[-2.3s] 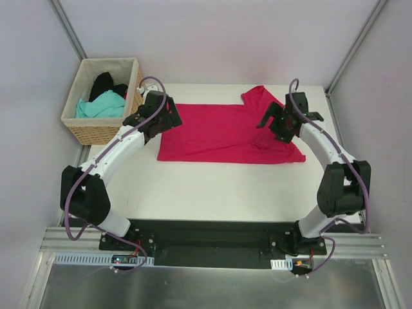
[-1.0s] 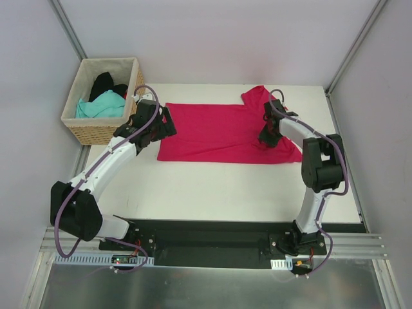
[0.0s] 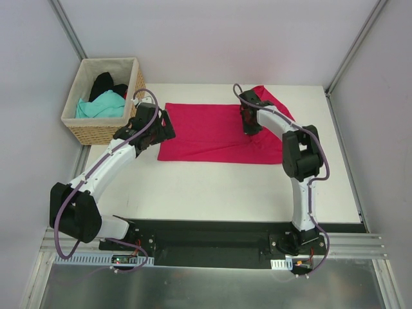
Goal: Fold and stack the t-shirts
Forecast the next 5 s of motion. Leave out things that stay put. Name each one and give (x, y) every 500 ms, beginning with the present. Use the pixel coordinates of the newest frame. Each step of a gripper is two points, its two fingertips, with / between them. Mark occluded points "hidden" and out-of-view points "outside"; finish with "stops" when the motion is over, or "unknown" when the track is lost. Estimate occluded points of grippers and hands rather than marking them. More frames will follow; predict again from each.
crimson t-shirt: (233, 131) (233, 131) (233, 131) (233, 131) (233, 135) (233, 149) (232, 163) (230, 173) stops
robot's left gripper: (153, 138)/(172, 133) (155, 139)/(174, 134) (167, 138)/(185, 133) (168, 142)/(184, 136) (167, 150)/(182, 142) (162, 162)/(176, 152) (155, 183)/(170, 173) (151, 197)/(167, 187) (157, 145)/(177, 140) (154, 133)/(172, 128) (153, 136)/(171, 132)
robot's right gripper: (251, 135)/(251, 135) (236, 138)/(252, 134) (260, 115)/(279, 122) (275, 141)/(293, 152) (279, 145)/(296, 156) (281, 156)/(299, 167) (281, 178)/(299, 190) (281, 189)/(300, 202) (281, 143)/(301, 154) (270, 111)/(288, 118) (253, 111)/(269, 117)

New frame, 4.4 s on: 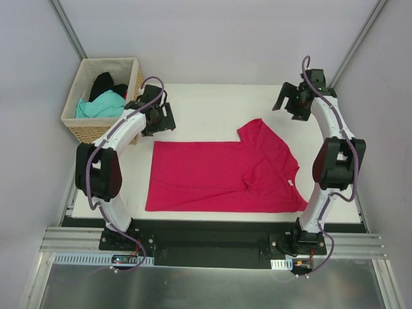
robot's left gripper: (153, 134)/(172, 129) (154, 136)/(172, 132) (151, 136)/(168, 132) (150, 137)/(167, 132) (152, 142)/(165, 137) (152, 143)/(161, 139) (155, 141)/(156, 141) (157, 134)/(158, 134) (156, 137)/(156, 137) (154, 140)/(154, 140) (153, 147)/(153, 146)
robot's right gripper: (274, 110)/(292, 118) (254, 112)/(271, 118) (255, 117)/(266, 121) (259, 119)/(260, 119) (262, 119)/(262, 119) (263, 119)/(263, 119) (263, 119)/(263, 119) (277, 103)/(277, 103) (288, 119)/(288, 119) (295, 137)/(295, 137) (296, 151)/(296, 151)

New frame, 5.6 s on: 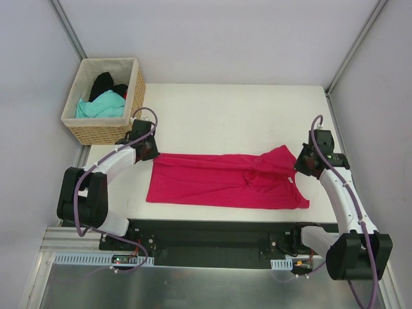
robot's left gripper: (155, 155)/(155, 155) (152, 159)/(153, 159) (152, 161)/(153, 160) (152, 165)/(152, 165) (152, 165)/(152, 165) (152, 166)/(152, 166) (152, 166)/(152, 166) (150, 168)/(155, 167) (139, 146)/(162, 141) (161, 154)/(181, 149) (162, 155)/(182, 150)
robot's right gripper: (298, 169)/(298, 169) (299, 176)/(299, 176) (299, 178)/(299, 178) (296, 188)/(296, 188) (297, 185)/(297, 185) (297, 186)/(297, 186) (293, 191)/(293, 191) (285, 194)/(295, 199) (284, 160)/(306, 171) (283, 155)/(297, 161) (289, 156)/(296, 159)

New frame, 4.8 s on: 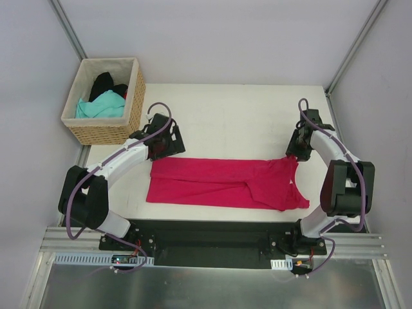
crimson t-shirt: (229, 183) (229, 183) (229, 183) (228, 183) (228, 183) (228, 183) (228, 183) (225, 179) (220, 172) (217, 167) (215, 163)
robot's left gripper: (162, 156)/(182, 150) (162, 155)/(182, 150) (163, 157)/(183, 151) (164, 156)/(183, 151) (163, 156)/(183, 151) (172, 150)/(192, 147) (182, 152)/(196, 164) (180, 166)/(197, 175) (182, 179)/(203, 182) (192, 194)/(214, 190) (200, 197)/(222, 191)
robot's right gripper: (289, 157)/(297, 160) (291, 158)/(292, 158) (297, 160)/(297, 160) (299, 170)/(299, 170) (291, 164)/(302, 170) (269, 161)/(288, 174) (265, 171)/(279, 190) (256, 168)/(270, 184) (248, 142)/(265, 153) (226, 113)/(241, 123) (213, 108)/(227, 117)

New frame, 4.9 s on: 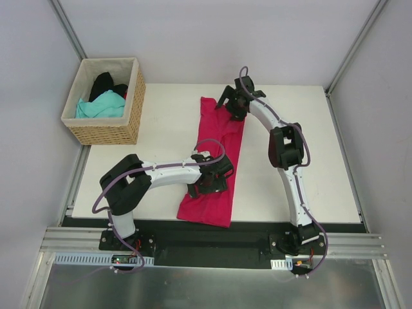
crimson t-shirt: (215, 164) (214, 162) (213, 159) (213, 156) stops
robot's left gripper: (198, 197)/(220, 192) (200, 196)/(222, 189) (200, 192)/(221, 186) (198, 187)/(220, 182) (176, 154)/(198, 147) (172, 192)/(189, 184) (177, 211)/(190, 203) (179, 215)/(190, 209) (182, 216)/(191, 212) (186, 213)/(186, 212) (186, 211)/(186, 211)
robot's right gripper: (216, 110)/(231, 119) (211, 107)/(225, 116) (209, 105)/(224, 114) (210, 101)/(224, 109) (238, 69)/(254, 76) (243, 197)/(259, 206) (234, 211)/(246, 216) (232, 213)/(240, 216) (230, 213)/(234, 214) (232, 214)/(232, 214) (234, 216)/(234, 216)

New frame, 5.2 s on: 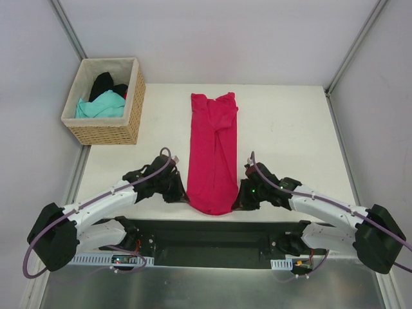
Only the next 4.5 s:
crimson t-shirt: (213, 154) (213, 139) (213, 136) (213, 134) stops
robot's left gripper: (189, 200)/(189, 200) (191, 161)/(191, 161) (191, 148)/(192, 148) (192, 137)/(193, 137) (193, 133)/(193, 133) (184, 133)/(199, 130) (177, 132)/(195, 128) (191, 141)/(204, 136) (198, 133)/(210, 127) (187, 128)/(202, 122)
robot's right gripper: (232, 209)/(232, 209) (231, 169)/(231, 169) (230, 153)/(230, 153) (231, 143)/(231, 143) (231, 137)/(231, 137) (226, 129)/(238, 136) (234, 138)/(249, 144) (228, 150)/(246, 154) (233, 142)/(251, 147) (235, 149)/(254, 153)

